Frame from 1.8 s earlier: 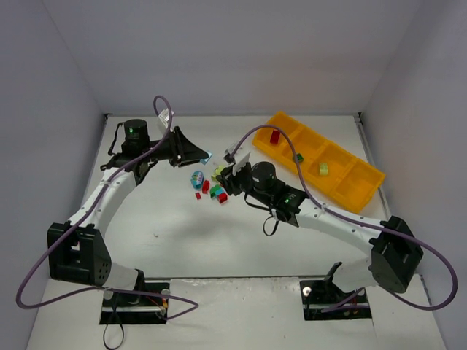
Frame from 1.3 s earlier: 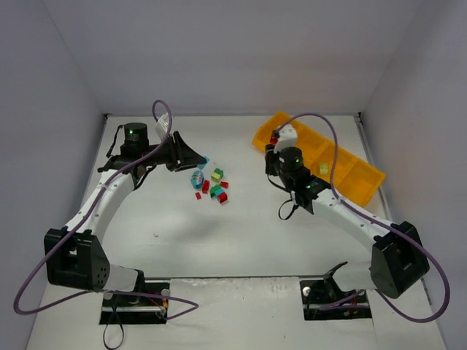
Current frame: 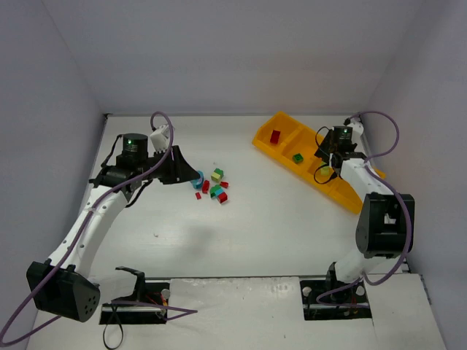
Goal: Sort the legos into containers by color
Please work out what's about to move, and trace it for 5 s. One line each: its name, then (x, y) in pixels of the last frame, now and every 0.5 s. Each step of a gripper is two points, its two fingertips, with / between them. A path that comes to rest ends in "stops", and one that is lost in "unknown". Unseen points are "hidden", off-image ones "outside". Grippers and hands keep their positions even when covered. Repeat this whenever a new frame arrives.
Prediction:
turquoise square lego brick: (196, 179) (208, 168) (218, 157) (225, 152) (228, 152) (234, 154) (266, 160) hidden hidden (351, 189) (350, 185)
robot's left gripper: (195, 176)/(199, 176) (207, 169)/(210, 168) (218, 156)/(221, 154) (226, 153)/(228, 150) (228, 153)/(230, 150) (228, 155)/(231, 151) (201, 162)/(214, 158) (171, 188)/(188, 187) (162, 187)/(180, 186) (159, 185)/(178, 183) (158, 185)/(179, 183)
robot's right gripper: (320, 153)/(330, 158) (261, 154)/(275, 147) (226, 165)/(240, 148) (219, 165)/(231, 149) (221, 159)/(228, 149) (223, 157)/(227, 151) (259, 162)/(265, 159) (331, 165)/(338, 167) (352, 180)/(357, 184) (351, 181)/(356, 187) (345, 165)/(360, 178)

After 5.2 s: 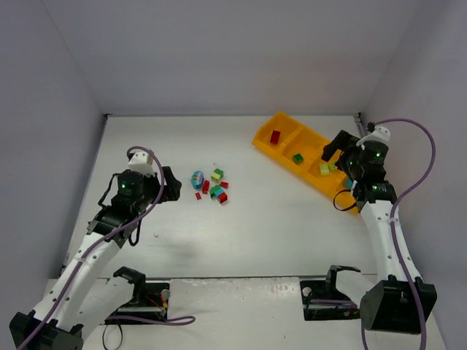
robot's left gripper: (157, 184)/(179, 182) (153, 184)/(177, 182) (151, 183)/(176, 181) (149, 182)/(174, 180) (146, 181)/(170, 177) (147, 181)/(171, 177) (148, 182)/(172, 178) (149, 183)/(173, 179) stops
robot's right gripper: (325, 148)/(348, 158) (298, 166)/(318, 168) (290, 167)/(312, 164) (267, 165)/(289, 159) (257, 166)/(279, 160) (254, 169)/(276, 161) (250, 173)/(270, 164) (243, 186)/(255, 179) (228, 191)/(237, 185) (221, 199)/(233, 193) (219, 203)/(230, 197)

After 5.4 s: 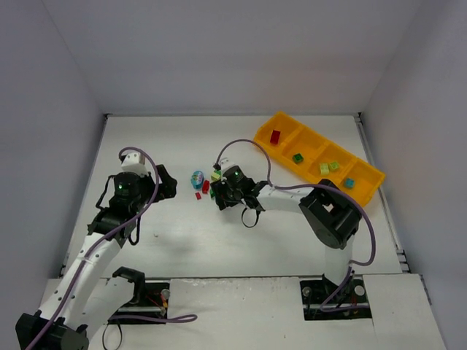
red square lego brick: hidden hidden hidden (228, 177) (230, 178) (231, 179) (231, 179) (231, 180) (231, 181) (238, 180) (261, 177)
long green lego brick: (215, 191) (215, 191) (217, 191) (219, 172) (222, 168) stops
robot's left gripper: (151, 185)/(175, 180) (151, 185)/(175, 180) (151, 185)/(175, 180) (180, 175)/(199, 173) (195, 169)/(210, 164) (211, 167)/(226, 162) (215, 169)/(228, 165) (221, 172)/(230, 169) (225, 174)/(231, 172) (228, 172)/(231, 172) (228, 172)/(232, 171)
robot's right gripper: (217, 203)/(227, 197) (216, 203)/(224, 198) (220, 200)/(225, 197) (223, 182)/(229, 178) (225, 181)/(230, 177) (227, 184)/(232, 180) (227, 184)/(232, 179) (227, 184)/(232, 180) (227, 185)/(232, 181) (228, 186)/(233, 181) (235, 195)/(240, 190)

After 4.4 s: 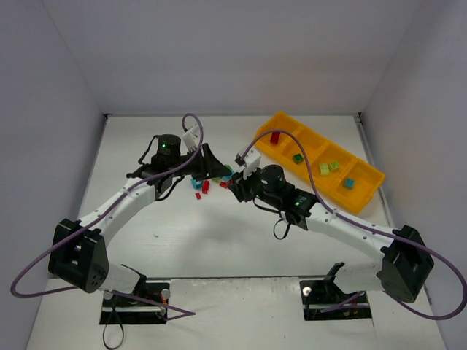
red square lego brick: (231, 181) (254, 178) (275, 176) hidden hidden hidden (274, 145) (274, 145) hidden (274, 145) (274, 145)
turquoise square lego brick: (228, 175) (228, 175) (227, 176) (222, 181) (219, 186) (219, 188) (221, 182) (228, 170) (238, 157) stops
long green lego brick: (224, 171) (224, 171) (223, 171) (218, 178) (216, 183) (215, 186) (217, 179) (224, 166) (233, 154) (234, 151) (234, 150)
robot's left gripper: (227, 173)/(231, 172) (228, 172)/(232, 171) (225, 173)/(228, 172) (220, 178)/(223, 177) (217, 184)/(221, 183) (216, 186)/(220, 185) (216, 186)/(220, 185) (226, 166)/(229, 165) (236, 156)/(238, 154) (237, 152)/(239, 150) (237, 152)/(239, 150)
robot's right gripper: (228, 186)/(233, 181) (232, 194)/(236, 189) (279, 173)/(285, 172) (313, 154)/(320, 156) (288, 126)/(294, 126) (270, 128)/(281, 125) (270, 129)/(280, 126) (252, 150)/(264, 139) (237, 167)/(248, 153) (235, 167)/(245, 155) (235, 163)/(245, 152)

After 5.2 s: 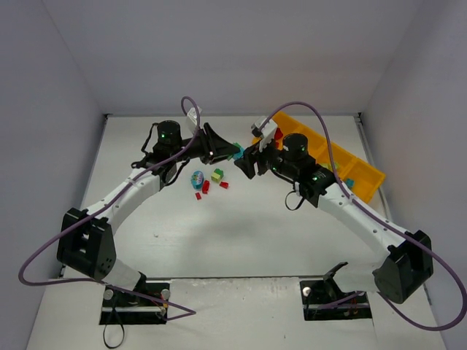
turquoise square lego brick: (239, 154) (239, 154) (240, 155) (241, 157) (241, 158) (242, 158) (243, 159) (251, 163) (267, 168) hidden hidden
long green lego brick: (234, 150) (235, 151) (235, 152) (237, 154) (237, 155) (238, 156) (239, 157) (239, 158) (236, 156) (231, 157) (223, 166)
robot's left gripper: (237, 152)/(239, 150) (238, 154)/(240, 152) (236, 156)/(240, 152) (234, 155)/(240, 151) (235, 155)/(240, 152) (237, 155)/(240, 153) (238, 156)/(241, 154) (239, 157)/(241, 156) (235, 153)/(237, 151) (230, 155)/(232, 154) (222, 164)/(225, 163)
robot's right gripper: (234, 162)/(244, 151) (235, 160)/(241, 153) (235, 160)/(240, 155) (237, 162)/(241, 157) (237, 163)/(242, 158) (237, 164)/(242, 159) (238, 165)/(243, 160) (241, 167)/(245, 162) (249, 178)/(253, 174) (311, 159)/(318, 160) (351, 172)/(356, 175)

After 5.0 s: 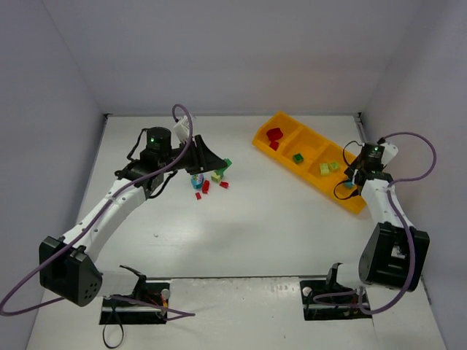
long green lego brick: (223, 166) (224, 168) (230, 163) (241, 157) (251, 152) (253, 157) hidden hidden hidden hidden hidden
robot's left gripper: (222, 164)/(225, 164) (222, 166)/(226, 165) (230, 160)/(233, 159) (246, 148)/(248, 146) (251, 151)/(253, 148) (253, 158)/(255, 156) (253, 157)/(255, 155) (253, 158)/(255, 156) (242, 156)/(250, 149) (207, 160)/(219, 155) (177, 188)/(195, 185)
robot's right gripper: (351, 172)/(356, 176) (347, 173)/(356, 180) (313, 150)/(326, 153) (251, 164)/(263, 160) (242, 165)/(260, 154) (243, 166)/(260, 151) (242, 166)/(257, 151) (245, 162)/(253, 155) (250, 169)/(258, 162) (280, 152)/(290, 150) (290, 145)/(299, 145)

